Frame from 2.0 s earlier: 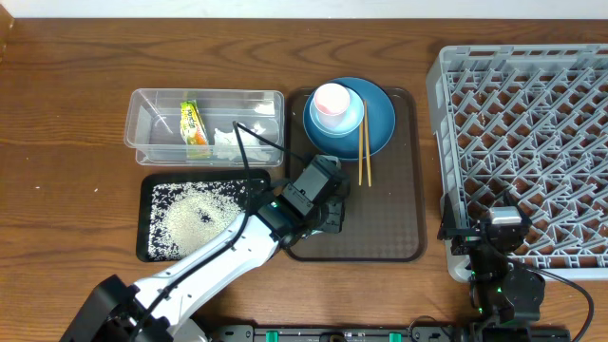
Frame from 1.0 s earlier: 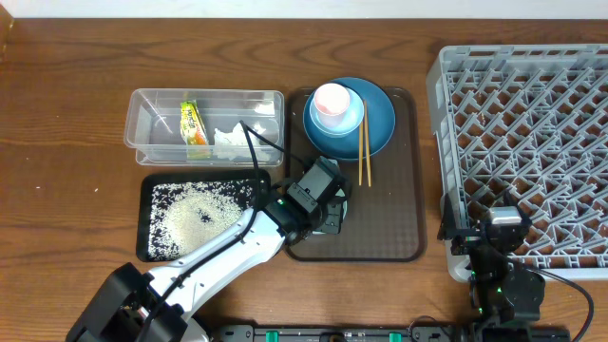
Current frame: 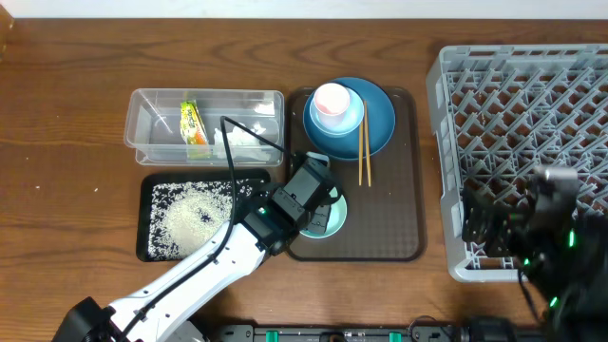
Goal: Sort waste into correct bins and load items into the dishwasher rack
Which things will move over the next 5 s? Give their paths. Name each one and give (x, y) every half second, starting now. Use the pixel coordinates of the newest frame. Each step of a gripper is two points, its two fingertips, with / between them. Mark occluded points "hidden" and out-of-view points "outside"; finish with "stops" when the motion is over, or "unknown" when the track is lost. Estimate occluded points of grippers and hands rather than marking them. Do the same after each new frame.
first wooden chopstick: (367, 143) (367, 143) hidden hidden (367, 143) (367, 143) (367, 143) (367, 143) (367, 143) (367, 143) (378, 135)
left gripper: (311, 175)/(332, 191) (254, 169)/(280, 180) (206, 167)/(234, 174) (193, 166)/(222, 172) stops
right gripper: (466, 190)/(523, 183) (417, 179)/(448, 165) (352, 188)/(371, 169) (338, 178)/(354, 162) (359, 156)/(377, 148) (361, 150)/(379, 144) (363, 148)/(378, 143) (363, 148)/(376, 144) (364, 149)/(374, 146) (365, 149)/(372, 147) (377, 147)/(382, 146)

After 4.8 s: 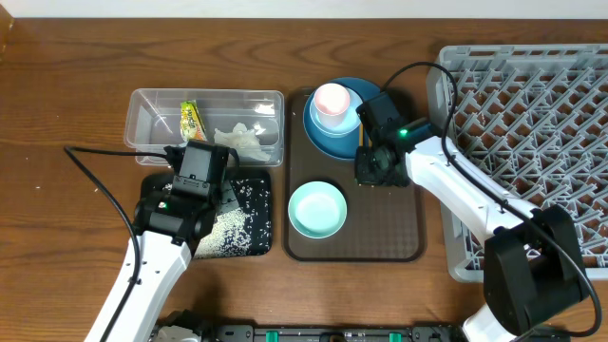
first wooden chopstick: (368, 143) (398, 126) (438, 120) (449, 125) (461, 131) hidden hidden hidden hidden hidden hidden
right gripper: (366, 148)/(371, 147) (398, 146)/(404, 145) (442, 145)/(447, 144) (451, 148)/(457, 147) (461, 150)/(466, 149) (456, 150)/(469, 149) (422, 156)/(440, 148) (382, 161)/(401, 150) (360, 158)/(380, 150) (355, 153)/(374, 147) (355, 152)/(373, 146)

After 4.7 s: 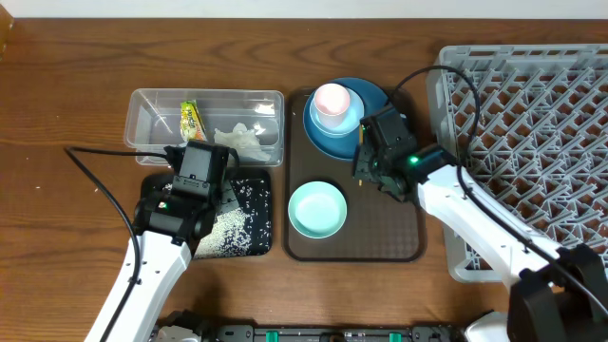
second wooden chopstick: (361, 145) hidden hidden hidden hidden hidden hidden hidden (385, 129) (436, 134) (459, 137)
right gripper: (355, 151)/(374, 145) (354, 153)/(372, 147) (351, 155)/(369, 148) (351, 155)/(368, 148) (357, 153)/(365, 150) (358, 152)/(364, 150) (358, 151)/(364, 149) (366, 150)/(371, 148) (386, 149)/(391, 147) (438, 152)/(443, 151) (459, 152)/(465, 151)

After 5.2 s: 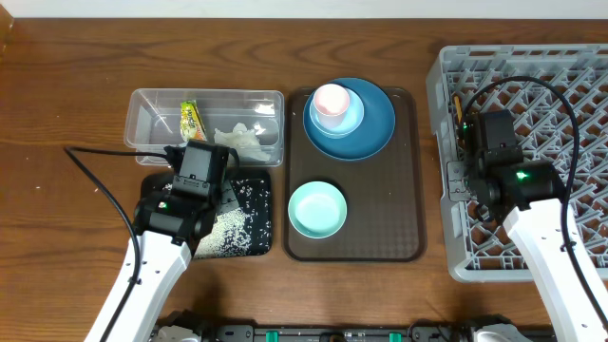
mint green bowl: (317, 209) (317, 209) (317, 209) (317, 209) (317, 209) (317, 209) (319, 208) (330, 201) (339, 196) stops
left gripper: (194, 165)/(223, 171) (194, 165)/(223, 171) (194, 165)/(223, 171) (194, 165)/(223, 171) (192, 164)/(220, 172) (184, 162)/(210, 174) stops
right gripper: (461, 152)/(466, 151) (457, 150)/(469, 148) (433, 157)/(450, 150) (394, 170)/(415, 155) (328, 193)/(342, 175) (299, 211)/(313, 192) (303, 209)/(317, 194) (310, 204)/(320, 194) (316, 201)/(323, 195) (319, 201)/(325, 195) (322, 201)/(328, 195)

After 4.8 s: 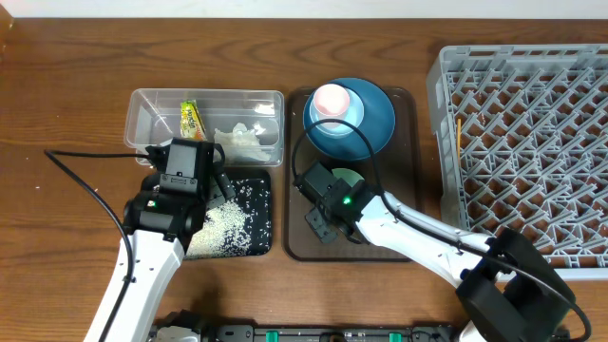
mint green bowl: (341, 195) (346, 197) (348, 193) (420, 130) (488, 95) (478, 73) (471, 73) (466, 73) (470, 78) (474, 83) (476, 95)
right gripper: (321, 201)/(327, 196) (323, 201)/(329, 195) (326, 198)/(332, 192) (405, 143)/(411, 136) (479, 102)/(485, 97) (475, 84)/(481, 79) (469, 83)/(474, 78) (464, 83)/(470, 79) (469, 90)/(475, 86) (473, 97)/(480, 92) (486, 108)/(496, 101)

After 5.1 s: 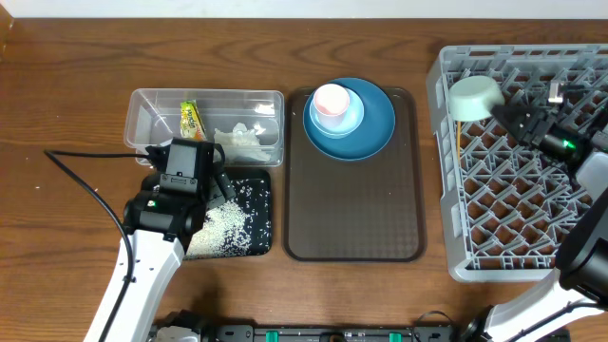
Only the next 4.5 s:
mint green bowl: (475, 99) (474, 101) (474, 101) (474, 101) (474, 101) (474, 100) (480, 96) (485, 93) (489, 96) (491, 98)
right gripper: (491, 111)/(503, 104) (503, 137)/(517, 127) (504, 132)/(509, 108) (468, 114)/(488, 98) (462, 108)/(482, 96) (462, 106)/(480, 96) (462, 109)/(479, 99) (462, 112)/(478, 102) (462, 116)/(477, 106) (459, 119)/(474, 108)

